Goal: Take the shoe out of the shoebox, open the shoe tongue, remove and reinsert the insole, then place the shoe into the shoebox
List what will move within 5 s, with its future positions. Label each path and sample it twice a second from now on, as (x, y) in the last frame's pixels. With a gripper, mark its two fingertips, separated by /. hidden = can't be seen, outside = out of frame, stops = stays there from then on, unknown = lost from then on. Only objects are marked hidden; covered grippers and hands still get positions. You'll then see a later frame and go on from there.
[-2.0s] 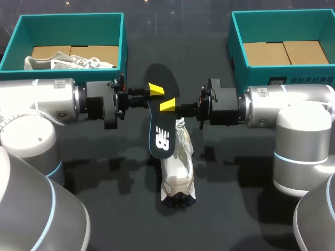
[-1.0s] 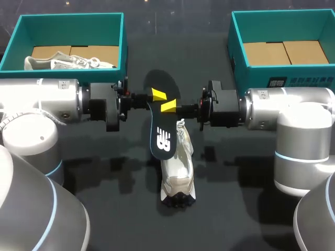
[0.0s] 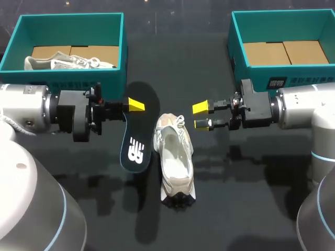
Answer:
black insole: (140, 126) (138, 127) (141, 135) (150, 151) (163, 167) (173, 176) (175, 176) (175, 173) (174, 171) stops
robot's left gripper: (144, 110)/(143, 111) (142, 111)/(142, 113) (143, 120)/(143, 122) (156, 148)/(155, 150) (166, 166)/(166, 169) (174, 172)/(174, 174) (175, 171)/(175, 173) (176, 171)/(176, 173) (178, 168)/(178, 170) stops
robot's right gripper: (192, 111)/(194, 124) (193, 113)/(195, 123) (204, 130)/(211, 126) (216, 152)/(226, 138) (218, 164)/(227, 142) (215, 172)/(222, 148) (207, 178)/(214, 153) (205, 178)/(211, 153) (200, 189)/(202, 162) (198, 189)/(199, 162) (201, 187)/(200, 160)

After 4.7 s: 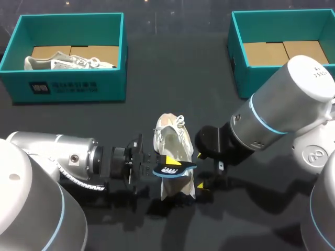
black insole: (174, 169) (173, 169) (173, 169) (174, 168) (174, 167) (173, 166) (172, 165) (173, 164) (174, 161) (174, 164) (175, 165)
robot's left gripper: (180, 167)/(180, 169) (180, 168)/(180, 170) (180, 168)/(180, 170) (181, 169)/(181, 171) (181, 167)/(181, 169) (179, 166)/(179, 168) (179, 165)/(179, 167) (177, 164)/(177, 166) (177, 161)/(177, 163) (178, 155)/(178, 166) (179, 159)/(179, 171)

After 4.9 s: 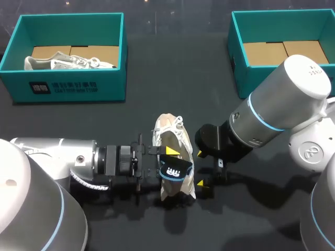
black insole: (175, 166) (174, 162) (173, 158) (174, 158) (174, 156) (173, 154) stops
robot's left gripper: (179, 157)/(179, 170) (177, 166)/(177, 168) (176, 165)/(176, 166) (177, 157)/(177, 167) (179, 158)/(178, 172) (178, 165)/(177, 166) (178, 162)/(178, 163) (179, 152)/(178, 172) (178, 166)/(178, 168) (179, 162)/(179, 166) (180, 157)/(179, 172)

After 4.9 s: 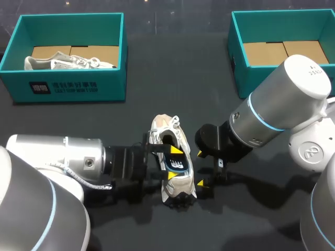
robot's left gripper: (181, 155)/(180, 172) (177, 169)/(177, 171) (182, 164)/(181, 170) (178, 161)/(175, 172) (174, 162)/(170, 175) (159, 161)/(154, 173) (138, 161)/(135, 164) (121, 150)/(121, 150) (130, 150)/(130, 151) (143, 155)/(143, 155) (160, 162)/(160, 162)
robot's right gripper: (200, 186)/(200, 160) (200, 186)/(200, 160) (200, 186)/(200, 160) (200, 186)/(200, 160) (204, 185)/(204, 160) (220, 183)/(219, 156) (226, 182)/(225, 155) (226, 182)/(226, 155) (233, 179)/(231, 153) (244, 175)/(243, 149) (246, 176)/(245, 149)

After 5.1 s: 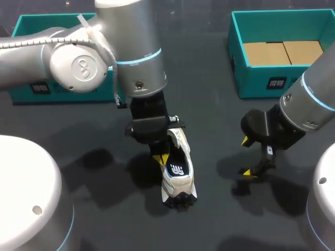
robot's left gripper: (163, 163)/(163, 163) (169, 170)/(169, 170) (169, 179)/(169, 179) (177, 179)/(177, 179) (176, 189)/(176, 189) (179, 184)/(179, 184) (179, 185)/(179, 185) (179, 171)/(179, 171) (173, 163)/(173, 163) (179, 165)/(173, 166) (184, 162)/(168, 165)

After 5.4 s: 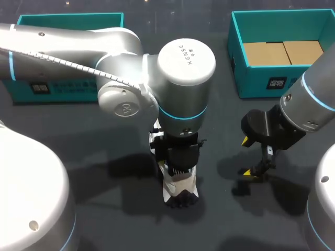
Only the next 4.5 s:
robot's left gripper: (188, 157)/(164, 162) (185, 152)/(164, 157) (184, 151)/(163, 155) (184, 142)/(162, 146) (179, 124)/(160, 129) (168, 112)/(158, 114) (174, 141)/(165, 143) (177, 157)/(171, 159) (176, 160)/(170, 162) (182, 160)/(169, 165)

